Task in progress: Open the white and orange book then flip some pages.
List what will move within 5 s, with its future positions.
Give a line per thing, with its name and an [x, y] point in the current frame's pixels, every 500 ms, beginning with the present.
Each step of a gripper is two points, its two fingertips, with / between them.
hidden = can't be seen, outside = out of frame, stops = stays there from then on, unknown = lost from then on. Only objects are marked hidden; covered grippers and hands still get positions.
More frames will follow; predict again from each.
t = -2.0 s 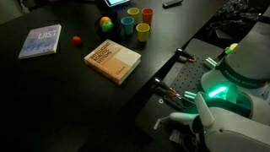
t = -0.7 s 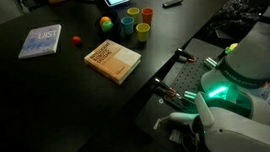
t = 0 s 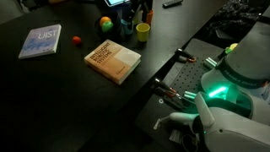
gripper: [143, 22]/[130, 29] [142, 37]/[130, 43] [138, 46]/[127, 51] [137, 52]/[126, 57] [134, 53]/[123, 58] [131, 51]/[120, 55] [130, 49]/[118, 53] [126, 45]/[112, 47] [113, 41]/[98, 45] [95, 45]/[77, 51] [85, 60]/[61, 66]

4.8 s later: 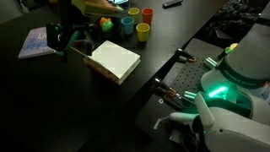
white and orange book: [110, 62] [107, 67] [103, 71] [101, 75] stops
gripper: [89, 55]/[67, 61] [89, 60]/[67, 65] [122, 46]/[109, 53] [138, 45]/[126, 52] [143, 49]/[131, 55] [145, 55]/[132, 59] [140, 56]/[127, 60] [137, 56]/[123, 58] [134, 56]/[120, 56] [133, 61]/[117, 60] [129, 62]/[113, 61]

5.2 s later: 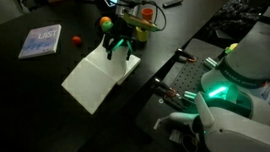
white and orange book: [100, 74] [100, 74] [100, 74] [100, 74] [100, 73] [100, 73] [99, 74] [97, 75] [96, 76] stops
gripper: [127, 60]/[111, 60] [127, 58]/[114, 63] [124, 54]/[112, 61] [121, 54]/[111, 61] [113, 52]/[109, 55] [111, 50]/[100, 58] [103, 55]/[89, 63] [96, 64]/[80, 73] [92, 82]/[76, 95] [93, 100]/[79, 117] [92, 98]/[81, 115]

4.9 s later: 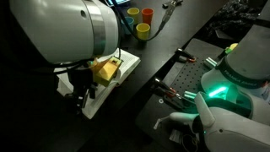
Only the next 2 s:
gripper: [92, 99]/[80, 116] [90, 90]/[82, 107] [99, 80]/[96, 97] [105, 72]/[100, 87] [105, 69]/[96, 84]

